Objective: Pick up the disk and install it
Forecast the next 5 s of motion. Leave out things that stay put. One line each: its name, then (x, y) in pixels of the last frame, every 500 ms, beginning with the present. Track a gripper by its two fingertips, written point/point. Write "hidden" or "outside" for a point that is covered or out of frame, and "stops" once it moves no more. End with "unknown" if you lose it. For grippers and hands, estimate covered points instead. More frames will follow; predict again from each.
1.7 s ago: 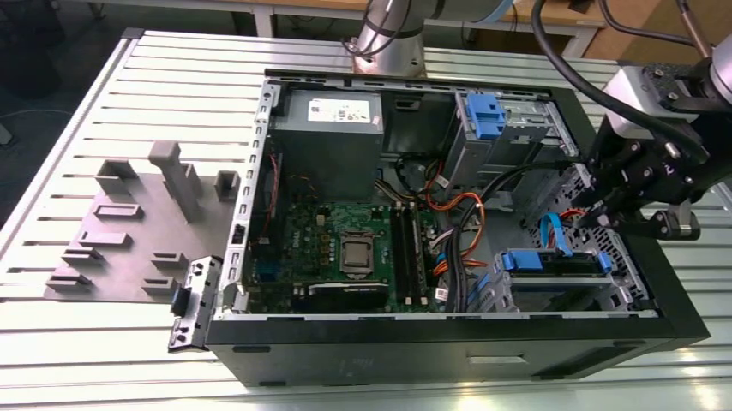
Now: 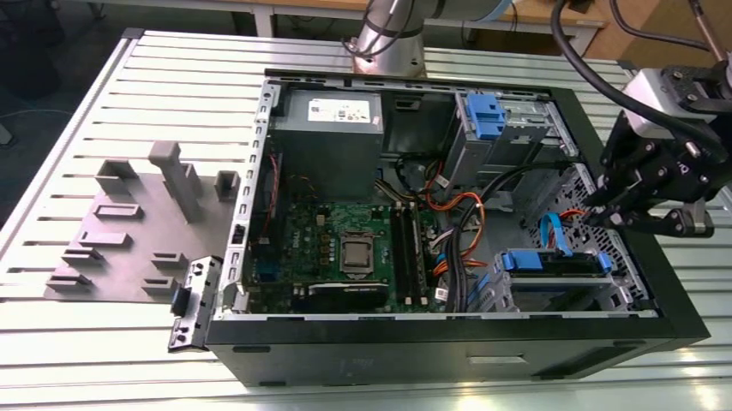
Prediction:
SATA power cable with black connector: (576, 215) (576, 214) (576, 213) (576, 213) (576, 213) (574, 213) (574, 218) (574, 223) (575, 227) (576, 231) (576, 234)
gripper: (596, 206)/(603, 223) (595, 208)/(602, 225) (595, 208)/(602, 225) (597, 213)/(600, 220) (597, 214)/(600, 219) (593, 215)/(595, 220) (595, 221)/(597, 226) (597, 227)/(599, 233) (597, 233)/(599, 239) (596, 239)/(599, 245) (598, 243)/(600, 249)

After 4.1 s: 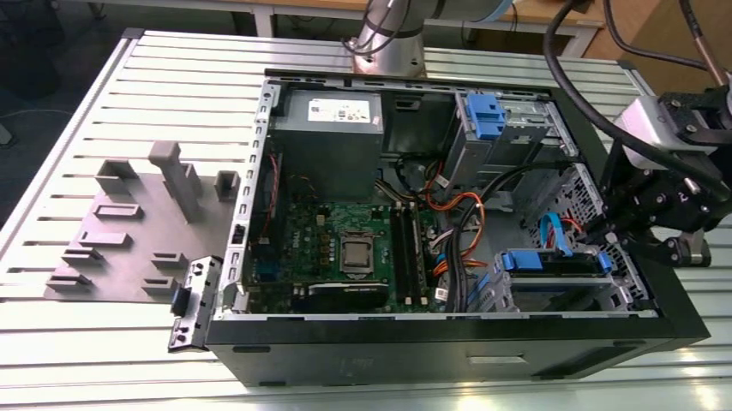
gripper: (596, 234)/(598, 240) (597, 240)/(599, 246) (598, 244)/(601, 250) (600, 247)/(602, 253) (599, 249)/(602, 256) (599, 250)/(601, 256) (597, 247)/(602, 260) (596, 249)/(601, 262) stops

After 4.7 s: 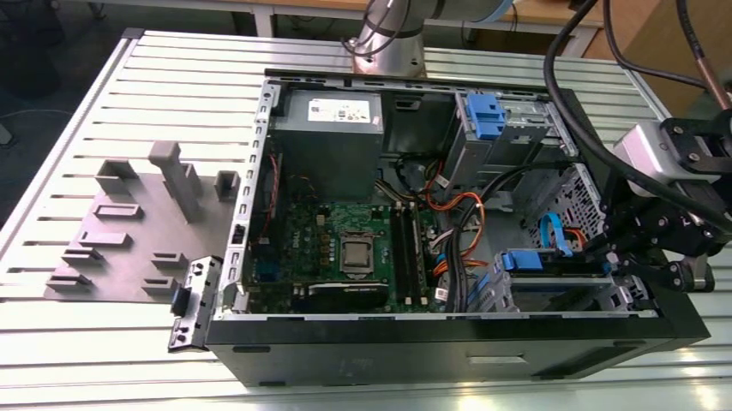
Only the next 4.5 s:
gripper: (597, 253)/(600, 259) (597, 253)/(599, 259) (591, 251)/(593, 256) (588, 249)/(590, 255) (586, 250)/(588, 256) (584, 252)/(586, 258) (584, 253)/(586, 258) (582, 248)/(587, 263) (581, 243)/(590, 267) (590, 234)/(599, 258)

